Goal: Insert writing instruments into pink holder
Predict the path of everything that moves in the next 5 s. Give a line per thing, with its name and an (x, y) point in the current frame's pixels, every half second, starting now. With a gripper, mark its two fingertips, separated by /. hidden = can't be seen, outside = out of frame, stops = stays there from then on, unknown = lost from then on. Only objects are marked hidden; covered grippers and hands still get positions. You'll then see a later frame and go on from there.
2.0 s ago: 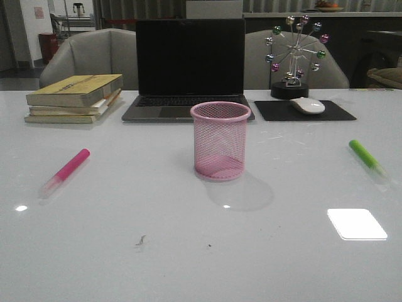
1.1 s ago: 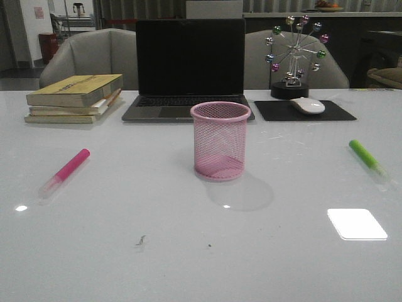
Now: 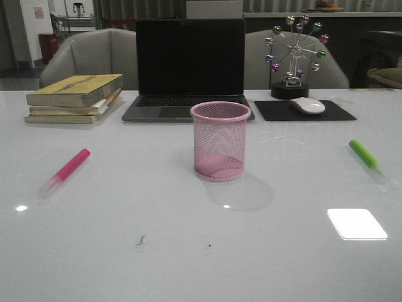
green highlighter pen: (369, 160) (369, 160) (369, 160) (369, 160) (369, 160) (369, 160) (369, 160) (369, 160) (369, 155) (369, 126) (356, 89)
robot's right gripper: outside outside outside outside outside (378, 67)/outside (362, 119)/(397, 117) (353, 149)/(385, 149) (349, 154)/(376, 155) (353, 152)/(370, 153) (327, 66)/(344, 65)

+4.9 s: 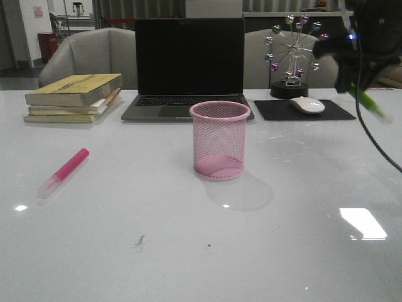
green highlighter pen: (369, 103) (301, 45) (228, 65) (223, 103) (220, 114) (217, 126) (216, 131) stops
robot's left gripper: outside outside outside outside outside outside outside outside outside (60, 81)/(78, 83) (71, 143)/(88, 145)
robot's right gripper: (340, 89)/(357, 88) (277, 15)/(294, 16) (212, 32)/(228, 34) (209, 65)/(226, 66) (227, 29)/(247, 28) outside outside outside outside stops

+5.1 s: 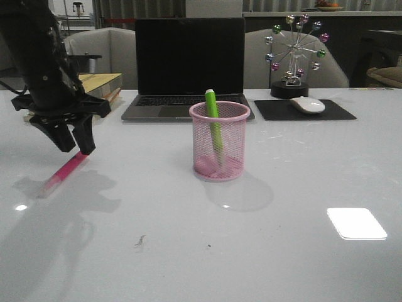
pink highlighter pen: (65, 172) (63, 174) (58, 172) (98, 104) (137, 35) (189, 42) (223, 76) (224, 114) (221, 129) stops
robot's left gripper: (72, 152)/(89, 153) (75, 161)/(91, 163) (78, 162)/(89, 163) (93, 144)/(103, 143) (141, 17)/(151, 15) outside (225, 59)/(238, 57) (228, 62)/(251, 60) outside outside outside

